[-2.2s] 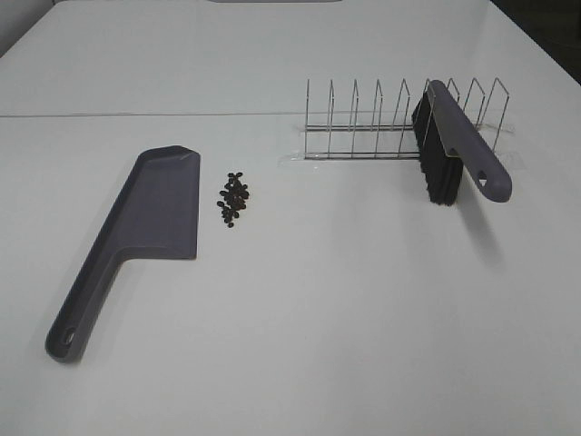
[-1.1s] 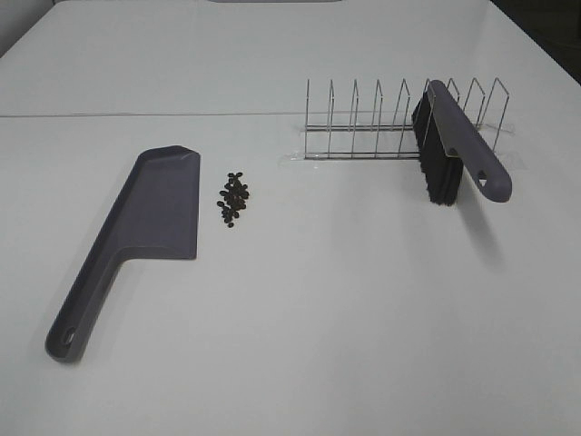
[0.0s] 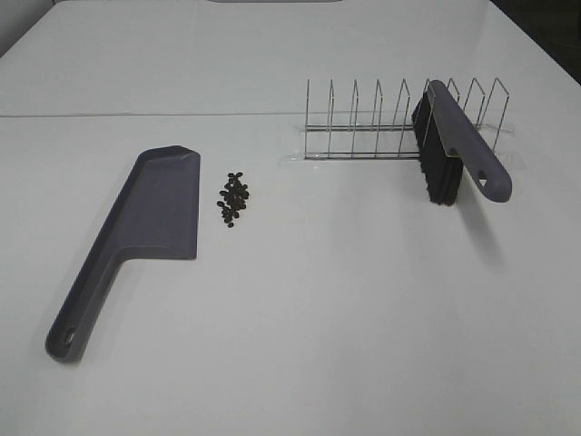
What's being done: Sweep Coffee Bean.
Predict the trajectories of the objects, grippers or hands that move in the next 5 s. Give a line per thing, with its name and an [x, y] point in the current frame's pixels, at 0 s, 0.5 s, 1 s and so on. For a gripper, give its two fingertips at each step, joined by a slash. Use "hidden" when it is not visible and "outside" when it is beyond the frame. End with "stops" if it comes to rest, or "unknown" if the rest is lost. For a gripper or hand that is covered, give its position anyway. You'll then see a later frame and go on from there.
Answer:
left gripper: outside outside outside outside outside outside [2, 185]/[49, 194] [20, 228]/[75, 234] [37, 270]/[101, 273] [54, 286]/[118, 288] [62, 292]/[120, 295]

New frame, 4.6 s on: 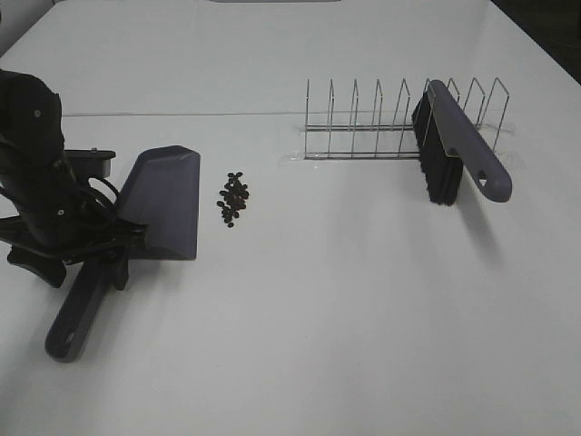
gray dustpan: [136, 235] [136, 235] [133, 234] [122, 184] [119, 185] stops
left gripper: [57, 287]/[121, 290] [63, 293]/[119, 296] [74, 292]/[105, 295] [61, 243]/[96, 247] [56, 242]/[91, 246] [53, 243]/[88, 248] [53, 242]/[89, 247] [55, 240]/[91, 244] [55, 238]/[92, 243] stops
right gripper: outside outside outside outside outside outside outside [515, 54]/[569, 58] [486, 65]/[538, 69] [457, 76]/[507, 80] [447, 96]/[491, 97]

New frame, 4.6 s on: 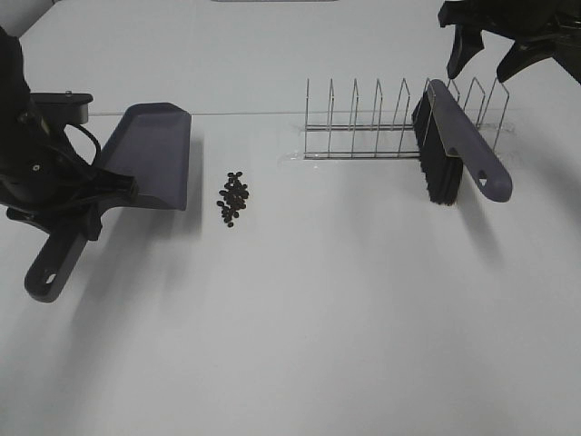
gray dustpan: [122, 185] [121, 190] [121, 194] [121, 197] [121, 197] [123, 210] [127, 227] [130, 243] stops
gray hand brush with black bristles: [457, 144] [459, 144] [462, 144] [468, 131] [481, 95] [459, 104] [419, 138] [377, 170] [320, 187] [263, 204] [265, 183]
pile of coffee beans: [233, 198] [233, 198] [233, 198] [233, 198] [233, 198] [233, 198] [233, 198] [232, 199] [208, 206] [184, 214] [168, 224]
left gripper: [56, 236]/[93, 241] [56, 235]/[93, 240] [55, 234]/[93, 240] [54, 233]/[93, 240] [54, 233]/[93, 240] [57, 252]/[94, 258] [61, 278]/[96, 283] [65, 302]/[98, 307] [66, 302]/[100, 307] [68, 302]/[102, 306] [65, 305]/[99, 309]
right gripper: [451, 78]/[501, 82] [446, 100]/[489, 101] [442, 122]/[477, 120] [443, 124]/[473, 120] [455, 86]/[487, 81] [428, 98]/[461, 91] [384, 134]/[416, 125] [338, 169]/[370, 158] [281, 188]/[313, 176] [224, 206]/[255, 194] [227, 185]/[258, 172]

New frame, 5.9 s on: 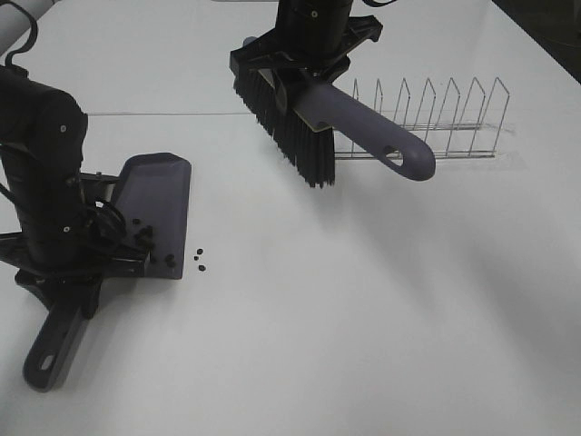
gray dustpan: [121, 253] [115, 281] [110, 305] [113, 301] [115, 299] [130, 285] [148, 259] [168, 220] stops
gray hand brush with black bristles: [323, 114] [334, 161] [331, 206] [256, 224] [209, 207] [334, 147] [450, 114] [513, 153] [511, 176] [499, 177] [492, 167]
pile of coffee beans: [147, 245] [142, 272] [138, 293] [134, 289] [130, 286] [144, 272] [161, 248] [179, 213] stops
left gripper: [54, 313]/[88, 318] [40, 351]/[77, 357] [29, 383]/[69, 390] [33, 379]/[74, 385] [37, 376]/[77, 381] [56, 356]/[94, 361] [79, 326]/[116, 331] [103, 286]/[139, 290] [105, 282]/[143, 286] stops
right gripper: [283, 114]/[317, 100] [293, 162]/[327, 148] [289, 208]/[322, 194] [213, 221]/[247, 208] [173, 201]/[208, 187] [289, 139]/[325, 127] [403, 108]/[440, 96] [479, 151]/[513, 140] [481, 172]/[513, 161] [469, 171]/[501, 161] [459, 161]/[491, 152]

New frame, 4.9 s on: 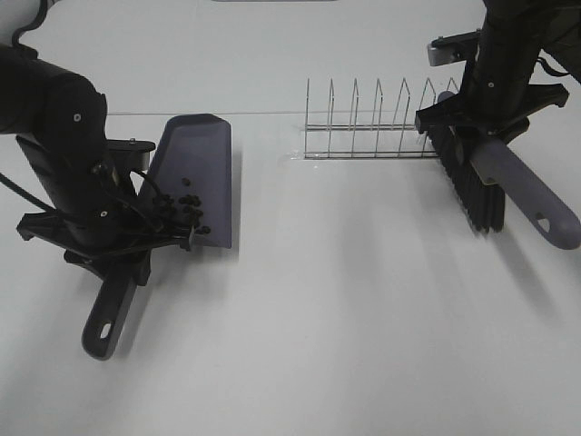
gray dustpan: [172, 218] [172, 219] [172, 219] [172, 219] [179, 212] [190, 223] [204, 238] [211, 243] stops
gray hand brush with black bristles: [494, 171] [483, 155] [475, 139] [468, 142] [462, 143] stops
pile of coffee beans: [182, 210] [184, 210] [184, 211] [184, 212] [189, 206] [198, 217] [214, 232] [221, 236] stops
left gripper: [105, 282]/[143, 286] [105, 282]/[143, 286] [105, 282]/[143, 286] [105, 282]/[143, 286] [114, 276]/[150, 280] [127, 287]/[162, 290] [143, 301]/[185, 300] [112, 267]/[165, 268] [48, 204]/[113, 212] [8, 212]/[20, 220] outside
right gripper: [461, 164]/[493, 155] [451, 151]/[482, 144] [445, 136]/[476, 130] [442, 133]/[473, 128] [439, 116]/[482, 111] [441, 89]/[492, 85] [444, 82]/[496, 79] [452, 70]/[507, 67] [464, 46]/[523, 43] [503, 54]/[565, 53] [556, 179]/[579, 179]

